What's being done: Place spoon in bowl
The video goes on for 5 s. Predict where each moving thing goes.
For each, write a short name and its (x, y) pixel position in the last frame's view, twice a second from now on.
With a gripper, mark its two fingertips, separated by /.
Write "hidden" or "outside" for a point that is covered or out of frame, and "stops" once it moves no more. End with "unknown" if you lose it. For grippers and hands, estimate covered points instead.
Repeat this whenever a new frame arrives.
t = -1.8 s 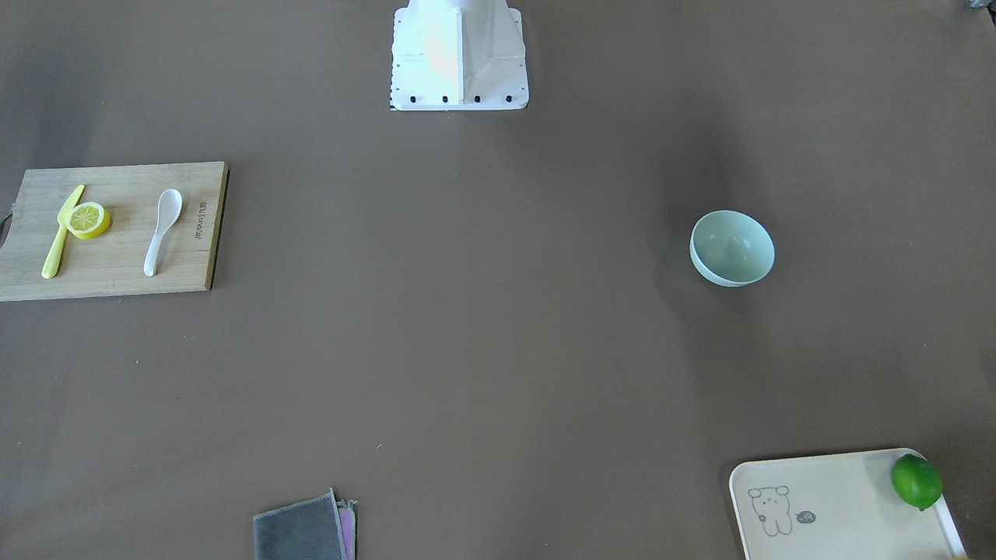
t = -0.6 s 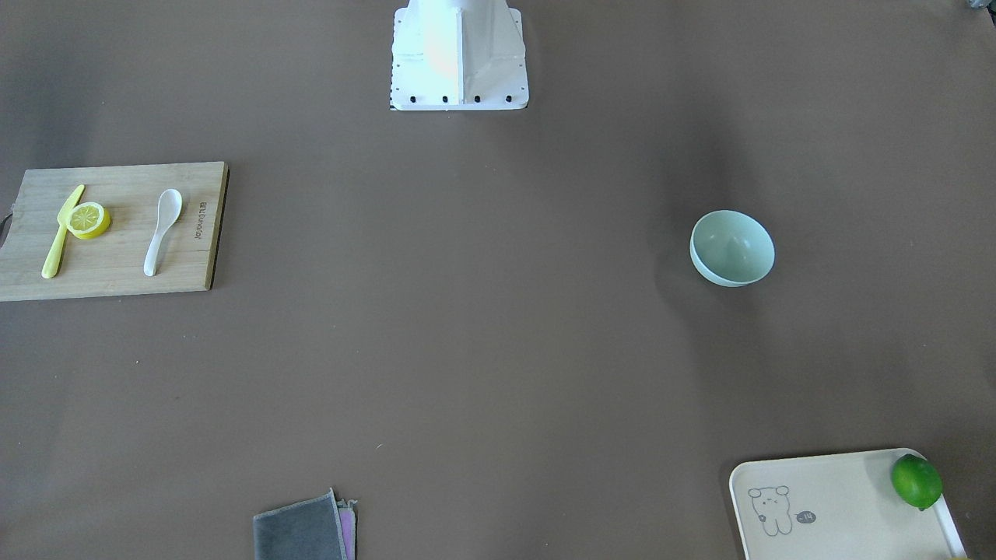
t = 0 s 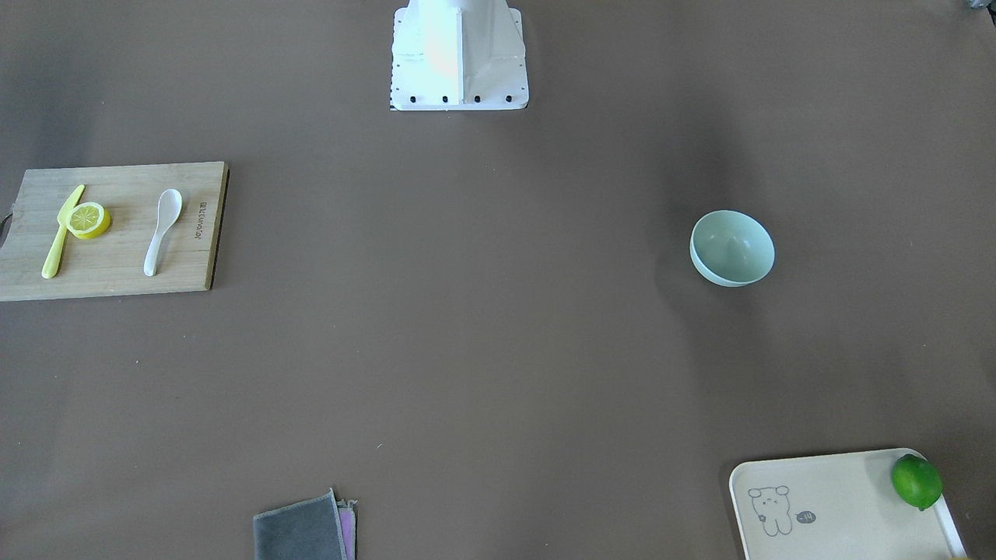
pale green bowl: (731, 249) (731, 249) (731, 249) (731, 249) (731, 249) (731, 249) (731, 249) (725, 249) (694, 246) (591, 232) (488, 218)
robot's left gripper: outside outside outside outside/(982, 200) (900, 228)/(851, 214) (823, 248)/(778, 234) (793, 265)/(754, 253) (774, 263)/(758, 258) (749, 261)/(747, 261) (628, 248)/(626, 248) (516, 221)/(514, 221)
robot's right gripper: outside outside outside outside outside outside outside outside outside (46, 181)/outside (91, 186)/(39, 191)

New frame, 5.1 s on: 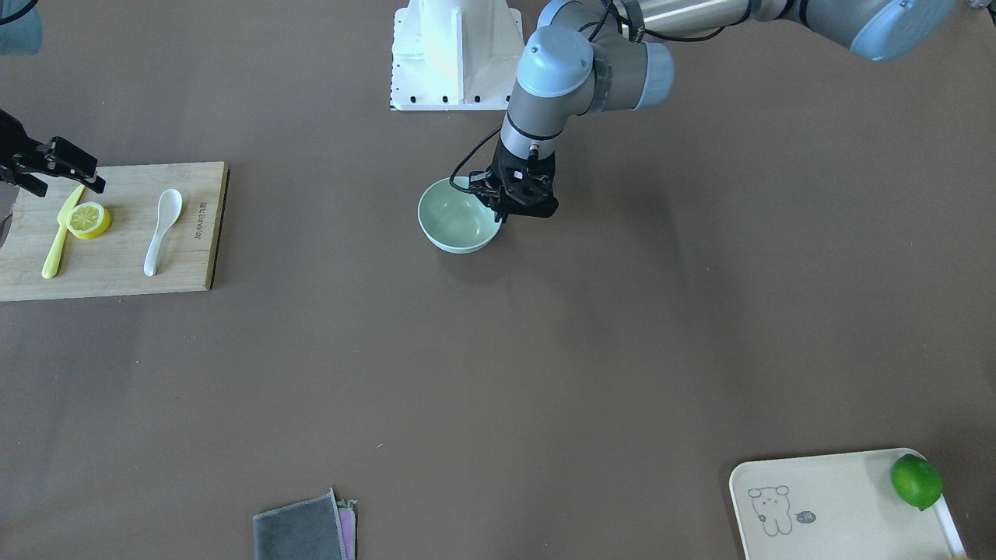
white spoon: (162, 229) (162, 229) (162, 229) (161, 229) (170, 228) (261, 219) (352, 210) (437, 204) (439, 230) stops
robot's left gripper: (502, 221)/(500, 221) (487, 222)/(485, 222) (485, 221)/(482, 221) (504, 220)/(462, 215) (510, 218)/(459, 211) (582, 210)/(529, 198) (736, 222)/(681, 205) (811, 223)/(753, 204) (816, 226)/(758, 207) (847, 231)/(787, 213) (965, 225)/(900, 203)
robot's right gripper: (103, 188)/(50, 192) (142, 216)/(89, 217) (166, 246)/(116, 247) (171, 252)/(140, 252) (167, 251)/(157, 251) (222, 244)/(212, 244) (360, 227)/(351, 226) (440, 227)/(431, 226) (442, 248)/(425, 245) (372, 237)/(319, 230) (195, 222)/(135, 222)

